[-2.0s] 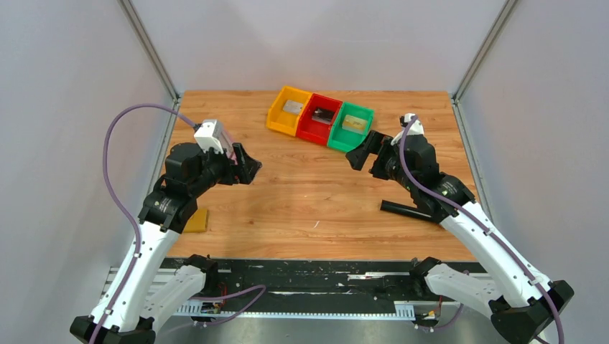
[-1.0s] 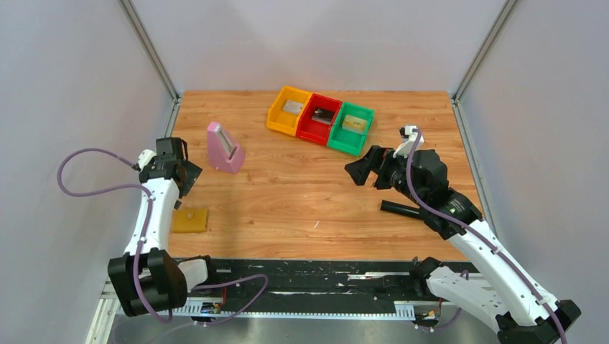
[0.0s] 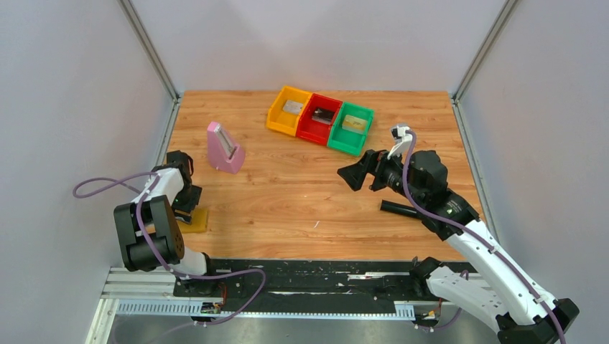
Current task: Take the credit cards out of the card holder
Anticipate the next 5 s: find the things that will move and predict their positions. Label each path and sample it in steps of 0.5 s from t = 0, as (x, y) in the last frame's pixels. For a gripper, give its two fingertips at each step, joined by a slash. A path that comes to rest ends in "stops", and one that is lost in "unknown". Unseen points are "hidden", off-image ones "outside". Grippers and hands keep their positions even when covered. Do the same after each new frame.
yellow card holder: (189, 220) (192, 220) (227, 214) (263, 215) (264, 215) (264, 215) (264, 215) (264, 215) (265, 215) (271, 218) (271, 218)
robot's left gripper: (188, 224)/(195, 205) (191, 224)/(198, 206) (225, 218)/(235, 202) (265, 212)/(280, 199) (242, 180)/(262, 170) (193, 194)/(214, 177) (186, 203)/(206, 184) (186, 206)/(206, 187) (192, 211)/(211, 192) (224, 212)/(241, 198) (220, 213)/(239, 198)
robot's right gripper: (340, 170)/(361, 164) (341, 169)/(363, 163) (342, 167)/(364, 163) (338, 171)/(358, 169) (313, 192)/(322, 192) (269, 208)/(277, 204) (259, 206)/(267, 202) (258, 208)/(266, 204) (264, 206)/(267, 204) (277, 208)/(278, 207) (269, 210)/(276, 208)

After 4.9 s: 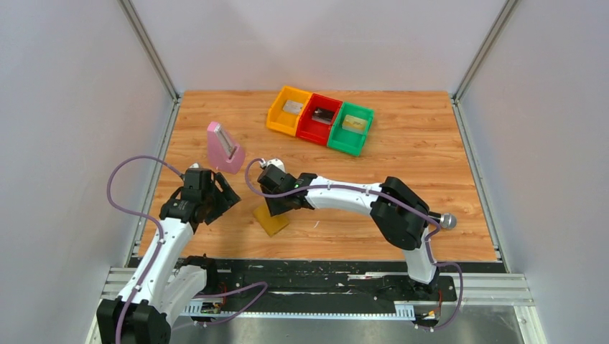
yellow card holder: (271, 218) (271, 218) (272, 218) (276, 216) (276, 215) (277, 215) (282, 215) (290, 215) (296, 217) (300, 220) (304, 221)
robot's left gripper: (221, 213)/(239, 198) (222, 213)/(240, 198) (232, 210)/(248, 197) (250, 221)/(262, 210) (257, 213)/(273, 202) (259, 211)/(274, 203) (266, 206)/(270, 204) (269, 207)/(269, 207) (274, 209)/(274, 209) (275, 219)/(275, 219) (279, 217)/(279, 217)
robot's right gripper: (271, 211)/(277, 208) (268, 214)/(277, 210) (275, 209)/(275, 209) (288, 210)/(288, 210) (282, 200)/(282, 200) (285, 201)/(285, 201) (303, 206)/(303, 206) (320, 205)/(321, 205) (308, 205)/(319, 205) (301, 213)/(314, 215) (291, 214)/(299, 214)

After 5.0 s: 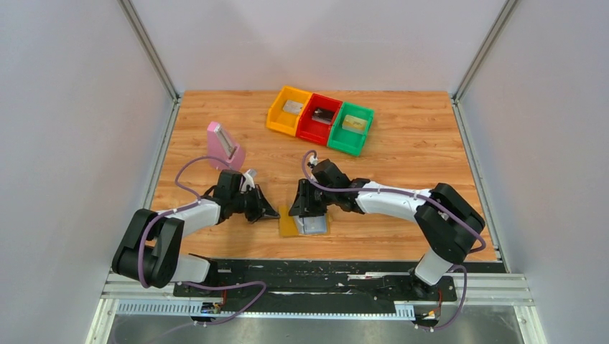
robot's left gripper: (279, 217)/(280, 216) (276, 216)/(286, 209) (280, 211)/(291, 204) (288, 212)/(291, 211) (284, 210)/(291, 207) (284, 197)/(292, 193) (295, 202)/(296, 202) (293, 212)/(294, 211) (293, 214)/(299, 210) (297, 214)/(302, 211) (298, 214)/(302, 212)
robot's right gripper: (290, 214)/(297, 215) (286, 218)/(291, 218) (286, 220)/(291, 221) (292, 220)/(297, 220) (303, 216)/(306, 216) (298, 217)/(300, 217) (293, 223)/(295, 223) (300, 217)/(301, 217) (310, 219)/(312, 219) stops

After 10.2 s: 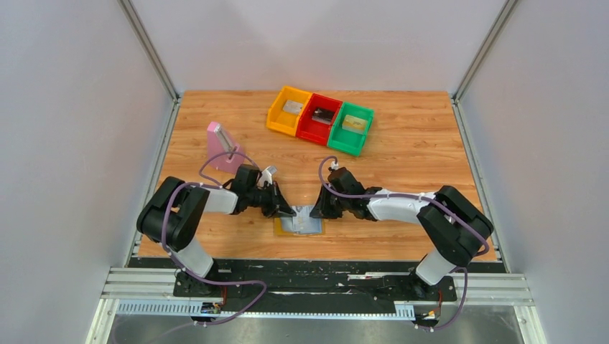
silver credit card: (301, 220) (294, 215) (295, 208) (303, 214) (306, 217) (305, 202) (312, 169) (319, 151) (320, 150) (317, 139) (305, 112)
robot's left gripper: (295, 214)/(295, 214) (290, 212)/(290, 212) (288, 199)/(288, 199) (302, 207)/(302, 207) (305, 209)/(305, 209) (291, 183)/(297, 181) (293, 165)/(298, 161) (307, 165)/(311, 161) (308, 160)/(310, 159) (307, 149)/(307, 149) (298, 116)/(298, 116)
robot's right gripper: (311, 214)/(312, 215) (315, 215)/(316, 215) (308, 201)/(314, 200) (306, 202)/(312, 198) (309, 206)/(310, 205) (309, 189)/(309, 189) (321, 159)/(321, 159) (329, 148)/(329, 148) (331, 149)/(331, 149) (330, 151)/(333, 157) (330, 156)/(342, 167)

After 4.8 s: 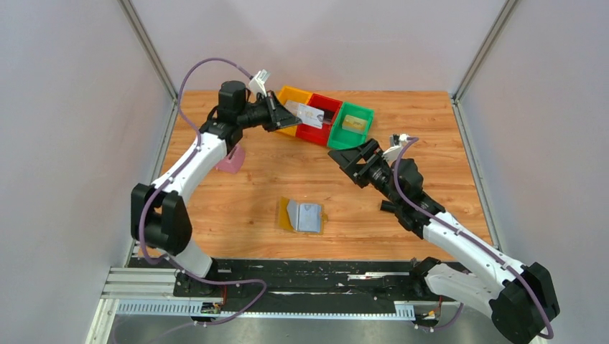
silver credit card: (309, 115) (297, 105) (292, 99) (290, 102) (291, 104) (293, 103) (294, 101) (293, 100) (293, 102) (293, 106) (293, 106)
robot's left gripper: (301, 121)/(301, 121) (291, 107)/(291, 107) (283, 100)/(283, 100) (285, 105)/(285, 105) (287, 101)/(288, 101) (288, 100)/(289, 99) (288, 96)/(288, 96) (286, 94)/(287, 93) (285, 94)/(290, 92) (284, 94)/(291, 92) (285, 100)/(293, 98)

